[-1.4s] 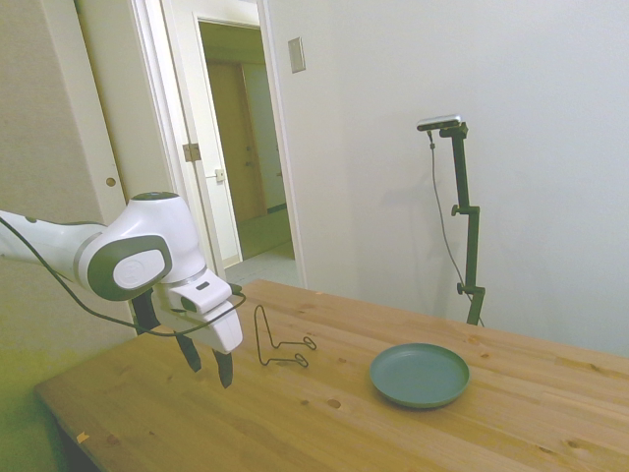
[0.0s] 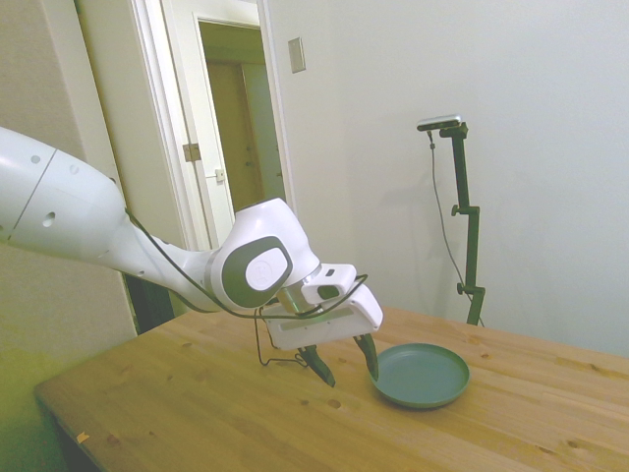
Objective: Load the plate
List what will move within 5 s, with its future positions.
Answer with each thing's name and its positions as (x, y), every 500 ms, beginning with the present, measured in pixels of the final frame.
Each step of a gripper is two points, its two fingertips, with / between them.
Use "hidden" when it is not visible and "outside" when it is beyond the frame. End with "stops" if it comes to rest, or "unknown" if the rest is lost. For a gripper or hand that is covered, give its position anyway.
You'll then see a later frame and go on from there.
green plate: (420, 376) (420, 376) (420, 376) (422, 374) (427, 368) (437, 369) (423, 345) (365, 310) (313, 314) (299, 312) (284, 310)
gripper: (373, 374)/(334, 380) (406, 367)/(368, 385) (421, 375)/(385, 399) (418, 376)/(391, 399) (403, 377)/(390, 389) (397, 381)/(396, 382) (378, 353)/(378, 353) (320, 304)/(320, 304) (276, 297)/(276, 297) (269, 288)/(269, 288) (250, 285)/(250, 285)

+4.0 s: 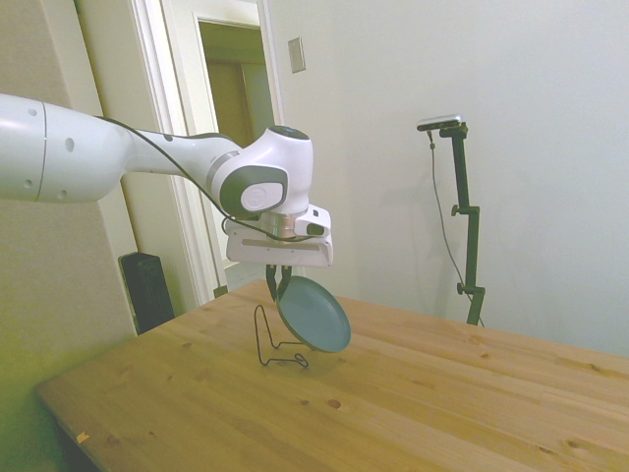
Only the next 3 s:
green plate: (313, 314) (299, 312) (284, 310) (272, 309) (268, 312) (266, 315) (266, 319)
gripper: (276, 297)/(276, 297) (269, 288)/(269, 288) (250, 285)/(250, 285) (245, 289)/(245, 289) (242, 292)/(242, 292) (241, 294)/(241, 294) (242, 299)/(242, 299)

